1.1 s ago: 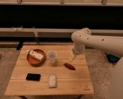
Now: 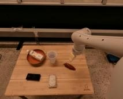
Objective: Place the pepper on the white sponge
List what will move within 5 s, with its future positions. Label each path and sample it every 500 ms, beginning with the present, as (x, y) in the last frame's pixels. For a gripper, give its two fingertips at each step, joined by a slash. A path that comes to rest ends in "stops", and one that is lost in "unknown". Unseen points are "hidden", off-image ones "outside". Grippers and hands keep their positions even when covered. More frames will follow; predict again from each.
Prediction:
dark red pepper: (70, 67) (70, 67) (70, 67) (70, 67) (70, 67) (70, 67) (70, 67) (70, 67) (70, 67) (69, 68) (65, 70)
robot's right gripper: (70, 61)/(80, 55) (70, 61)/(80, 55) (70, 61)/(80, 55) (69, 64)/(79, 57) (68, 66)/(76, 60) (66, 68)/(74, 61) (65, 71)/(72, 63) (67, 70)/(72, 64) (69, 68)/(70, 67) (70, 68)/(70, 68) (65, 72)/(65, 71)

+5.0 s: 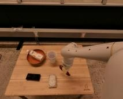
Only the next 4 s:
dark red pepper: (65, 70) (56, 75) (55, 76) (53, 77) (52, 79) (52, 80) (52, 79) (53, 78) (53, 78)
robot's right gripper: (65, 72)/(65, 71) (57, 77)/(58, 76) (56, 77)/(56, 76) (55, 79)/(55, 78) (54, 81)/(54, 80) (52, 84)/(54, 78) (51, 86)/(54, 74) (51, 85)/(55, 73) (52, 84)/(55, 72)

